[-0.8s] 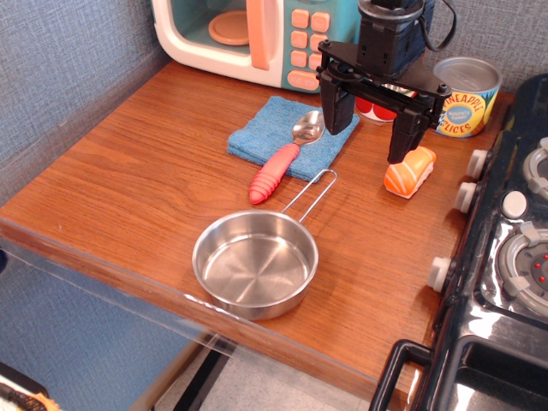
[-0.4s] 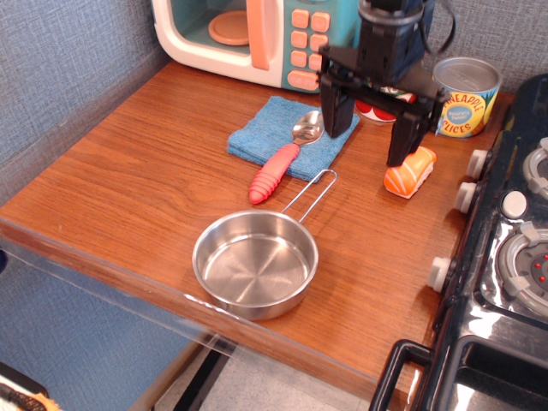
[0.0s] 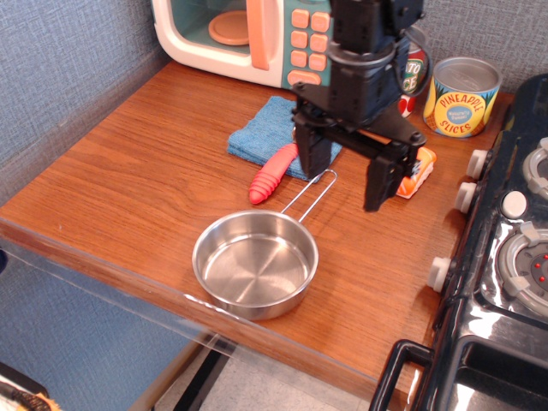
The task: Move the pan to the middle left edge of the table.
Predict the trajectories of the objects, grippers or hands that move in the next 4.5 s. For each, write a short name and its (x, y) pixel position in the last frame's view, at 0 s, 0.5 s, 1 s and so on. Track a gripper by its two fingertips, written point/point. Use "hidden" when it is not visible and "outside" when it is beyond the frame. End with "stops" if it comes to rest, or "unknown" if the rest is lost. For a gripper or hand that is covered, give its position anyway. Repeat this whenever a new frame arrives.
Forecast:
small steel pan: (257, 261) (257, 261) (257, 261) (263, 253) (296, 212) (249, 133) (182, 108) (145, 120) (130, 140) (129, 147)
black robot gripper: (313, 178)/(372, 209) (282, 233)/(340, 278) (277, 285)/(334, 333) (295, 284)/(322, 306) (339, 235)/(361, 245) (296, 146)/(314, 151) (226, 120)/(242, 126) (187, 130)/(201, 136) (168, 144)/(185, 150) (158, 134)/(198, 137)

